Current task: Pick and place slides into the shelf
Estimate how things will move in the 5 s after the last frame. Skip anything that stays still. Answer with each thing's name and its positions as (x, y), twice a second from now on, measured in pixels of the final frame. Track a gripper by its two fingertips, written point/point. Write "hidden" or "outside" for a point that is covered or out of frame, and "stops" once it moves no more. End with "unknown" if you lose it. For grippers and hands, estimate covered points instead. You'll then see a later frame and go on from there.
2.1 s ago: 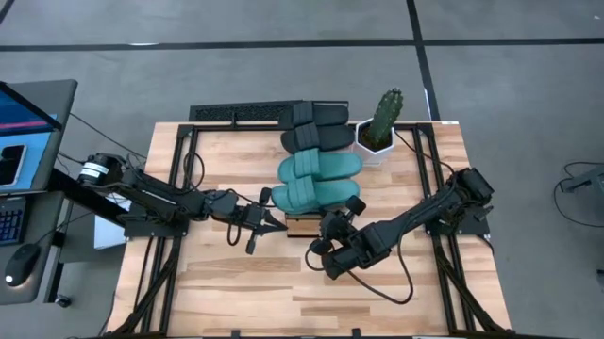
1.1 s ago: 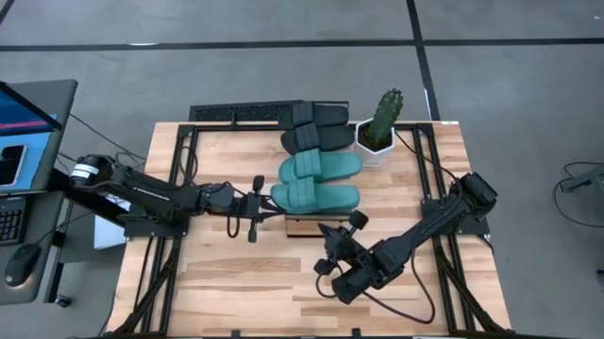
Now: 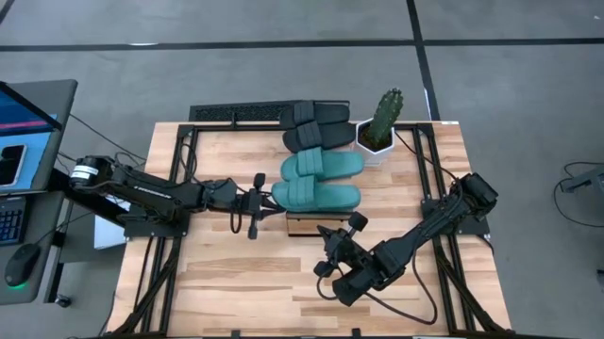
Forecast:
robot's left gripper: (286, 208)/(286, 208) (286, 210)/(286, 210) (286, 205)/(286, 205) (285, 203)/(285, 203) (281, 196)/(281, 196) (276, 198)/(276, 198) (262, 199)/(262, 199) (282, 202)/(282, 202) (303, 208)/(303, 208) (308, 214)/(308, 214) (307, 212)/(307, 212)
robot's right gripper: (318, 227)/(318, 227) (325, 213)/(325, 213) (325, 203)/(325, 203) (324, 209)/(324, 209) (324, 211)/(324, 211) (325, 208)/(325, 208) (331, 218)/(331, 218) stops

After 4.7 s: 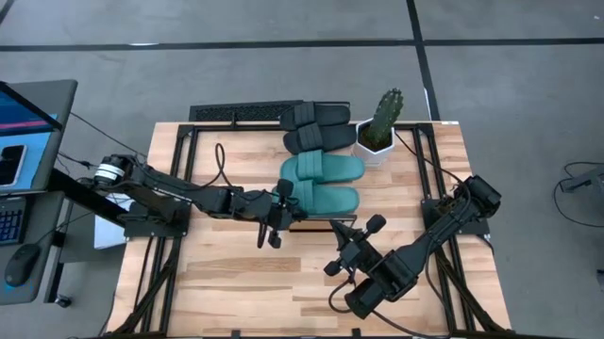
robot's left gripper: (307, 215)/(307, 215) (303, 205)/(303, 205) (254, 205)/(254, 205) (225, 216)/(225, 216) (227, 211)/(227, 211) (227, 207)/(227, 207) (228, 206)/(228, 206) (225, 219)/(225, 219) (224, 223)/(224, 223) (228, 221)/(228, 221) (229, 221)/(229, 221)
robot's right gripper: (331, 221)/(331, 221) (332, 220)/(332, 220) (347, 226)/(347, 226) (365, 239)/(365, 239) (374, 240)/(374, 240) (387, 226)/(387, 226) (402, 220)/(402, 220) (435, 299)/(435, 299) (399, 264)/(399, 264) (395, 240)/(395, 240) (387, 243)/(387, 243)

